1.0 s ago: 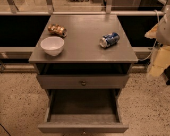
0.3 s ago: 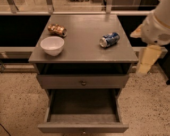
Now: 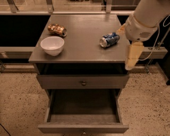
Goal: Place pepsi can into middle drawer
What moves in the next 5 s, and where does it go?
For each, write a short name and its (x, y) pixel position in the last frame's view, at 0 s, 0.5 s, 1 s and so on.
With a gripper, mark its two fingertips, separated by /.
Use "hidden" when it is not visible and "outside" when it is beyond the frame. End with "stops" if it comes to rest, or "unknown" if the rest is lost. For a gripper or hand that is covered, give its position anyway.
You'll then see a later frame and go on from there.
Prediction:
blue pepsi can: (109, 40) (109, 40) (109, 40) (109, 40) (109, 40) (109, 40) (109, 40) (110, 41) (112, 44) (110, 44) (112, 48)
robot gripper with yellow fingers: (116, 32)/(128, 69) (113, 31)/(128, 67) (109, 25)/(129, 57) (108, 19)/(130, 48) (106, 19)/(128, 45) (107, 24)/(126, 46) (105, 30)/(122, 49) (105, 35)/(118, 53) (108, 38)/(115, 52) (106, 38)/(112, 51) (109, 40)/(114, 56)

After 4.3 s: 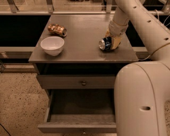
blue pepsi can: (109, 43) (111, 46) (113, 50) (113, 56) (107, 69) (102, 82) (100, 86) (100, 91) (101, 104) (101, 110) (99, 108)
robot gripper with yellow fingers: (105, 37)/(112, 49) (108, 39)/(113, 54) (111, 42)/(114, 60) (112, 48)/(113, 67) (107, 62)/(107, 79) (103, 75)/(101, 91) (100, 80)/(98, 95) (100, 85)/(98, 99) (102, 98)/(100, 111) (102, 105)/(100, 117) (100, 104)/(97, 115)

